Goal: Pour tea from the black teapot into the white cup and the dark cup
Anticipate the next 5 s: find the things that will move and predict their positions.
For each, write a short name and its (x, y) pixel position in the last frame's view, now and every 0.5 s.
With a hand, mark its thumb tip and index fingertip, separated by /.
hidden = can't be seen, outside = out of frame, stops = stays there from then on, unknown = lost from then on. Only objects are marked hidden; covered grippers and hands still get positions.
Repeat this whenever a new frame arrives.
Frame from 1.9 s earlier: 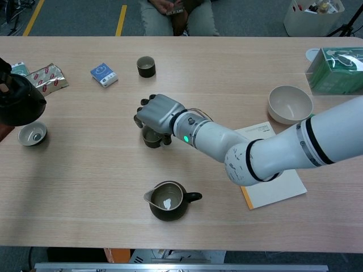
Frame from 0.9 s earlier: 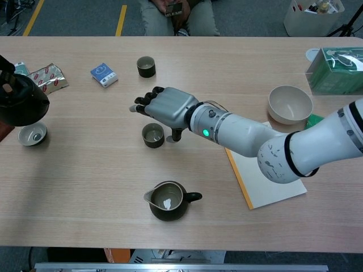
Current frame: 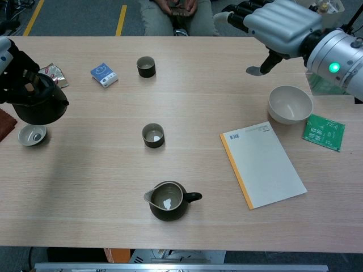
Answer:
black teapot: (40, 98) (49, 100) (64, 103) (89, 107) (107, 107) (118, 106) (121, 106) (123, 107) (124, 105) (123, 104) (121, 103)
left robot hand: (37, 82)/(32, 74) (48, 83)/(43, 75) (66, 87)/(61, 79) (95, 92)/(92, 84) (118, 96)/(115, 87) (131, 98)/(128, 88) (136, 99)/(133, 89) (140, 102)/(137, 92) stops
right robot hand: (247, 70)/(214, 18) (298, 84)/(270, 24) (330, 105)/(304, 42) (346, 116)/(320, 53) (354, 119)/(329, 57) (358, 120)/(334, 59) (360, 121)/(337, 60) (362, 121)/(340, 61) (362, 121)/(343, 60) stops

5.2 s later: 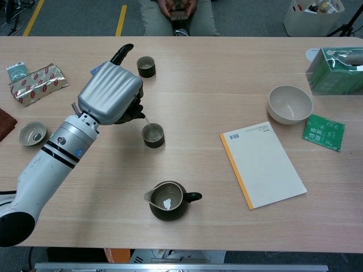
black teapot: (121, 103) (120, 102) (120, 102) (124, 108) (115, 105) (97, 108) (91, 119) (93, 123) (95, 125) stops
left robot hand: (139, 101)/(137, 92) (138, 100)/(136, 91) (138, 100)/(136, 91) (139, 103)/(136, 92) (122, 94)/(119, 84) (98, 95)/(94, 86) (92, 107)/(88, 98) (94, 112)/(90, 103) (95, 114)/(92, 106) (94, 115)/(92, 107) (93, 115)/(96, 109)
right robot hand: (362, 121)/(344, 58) (362, 120)/(347, 58) (362, 120)/(348, 57) (362, 120)/(345, 58) (362, 120)/(342, 59) (359, 122)/(337, 63) (359, 124)/(338, 65) (360, 125)/(340, 66) (360, 125)/(341, 66) stops

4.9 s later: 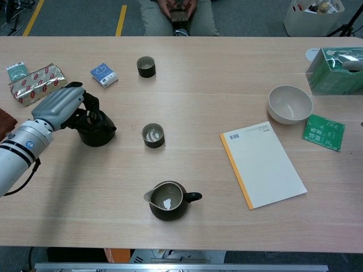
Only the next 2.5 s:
left robot hand: (94, 116)/(95, 109) (92, 120)/(101, 105) (92, 112)/(99, 89) (62, 98)/(62, 67) outside outside

